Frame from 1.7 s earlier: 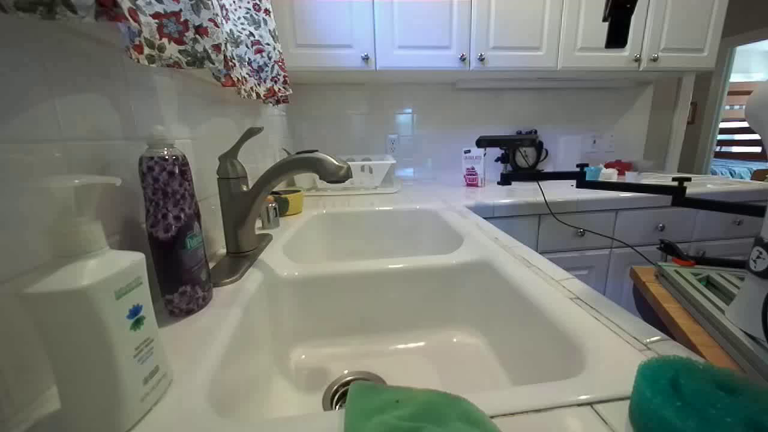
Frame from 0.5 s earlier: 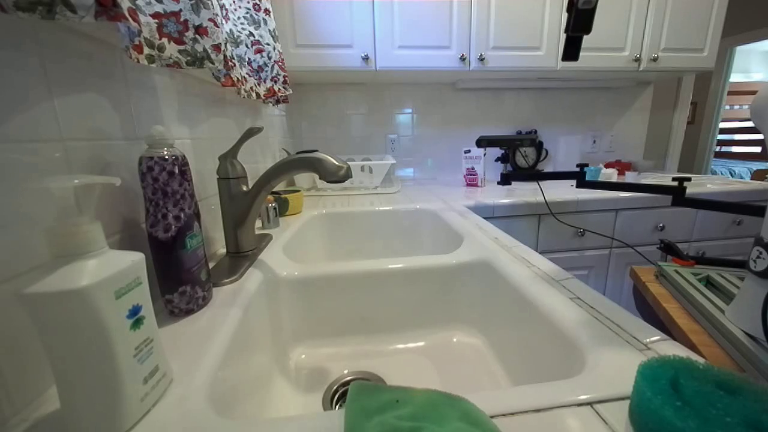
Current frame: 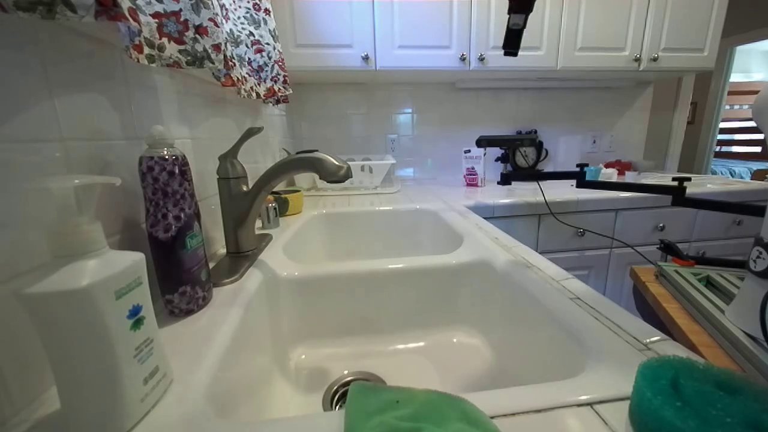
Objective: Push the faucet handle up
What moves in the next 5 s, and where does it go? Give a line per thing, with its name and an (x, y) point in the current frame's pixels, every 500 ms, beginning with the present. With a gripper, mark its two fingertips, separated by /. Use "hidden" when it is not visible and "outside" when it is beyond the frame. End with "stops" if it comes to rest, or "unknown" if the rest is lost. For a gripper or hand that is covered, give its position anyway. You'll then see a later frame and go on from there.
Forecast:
gripper: (507, 56)/(507, 52) (447, 51)/(445, 61) (389, 45)/(387, 66) (362, 48)/(360, 73) (361, 48)/(359, 74) (340, 58)/(339, 90) (309, 56)/(308, 93) (287, 66)/(286, 105) (271, 79)/(269, 118) (261, 89)/(261, 130) (259, 97)/(261, 136)

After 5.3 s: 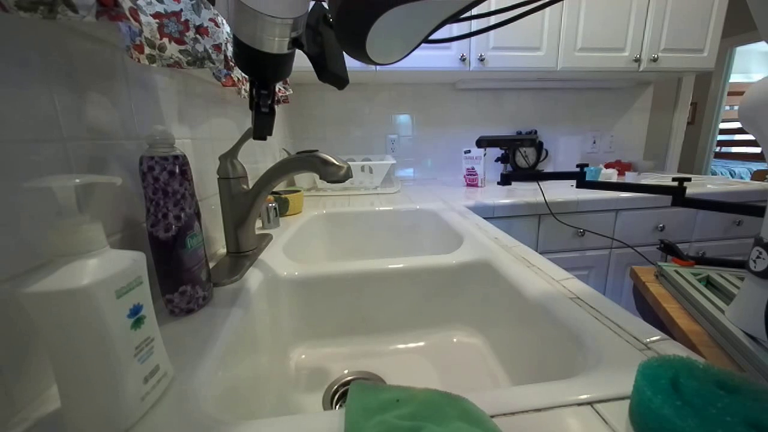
gripper: (255, 103)/(257, 135) (251, 110)/(253, 136) (251, 123)/(252, 132) (251, 123)/(252, 131) (250, 122)/(250, 130) (245, 117)/(246, 126) (242, 115)/(243, 123) (241, 113)/(242, 121) (242, 108)/(242, 118) (256, 34)/(254, 65) (264, 19)/(261, 54)

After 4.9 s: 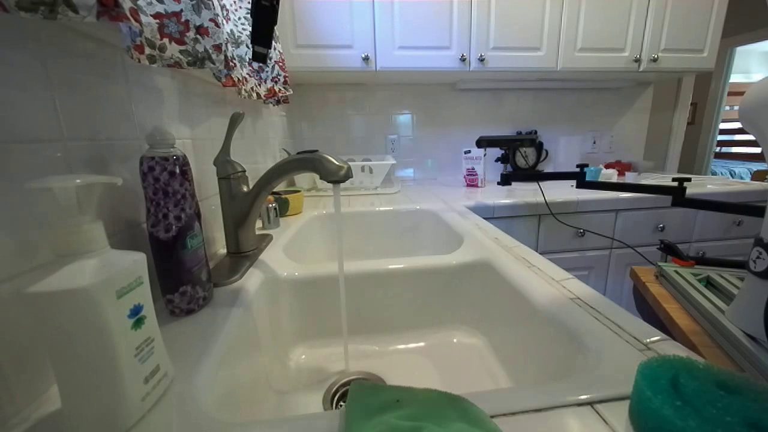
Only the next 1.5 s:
gripper: (261, 21)/(258, 57) outside/(277, 11) (302, 13)/(300, 20) (310, 20)/(308, 22)

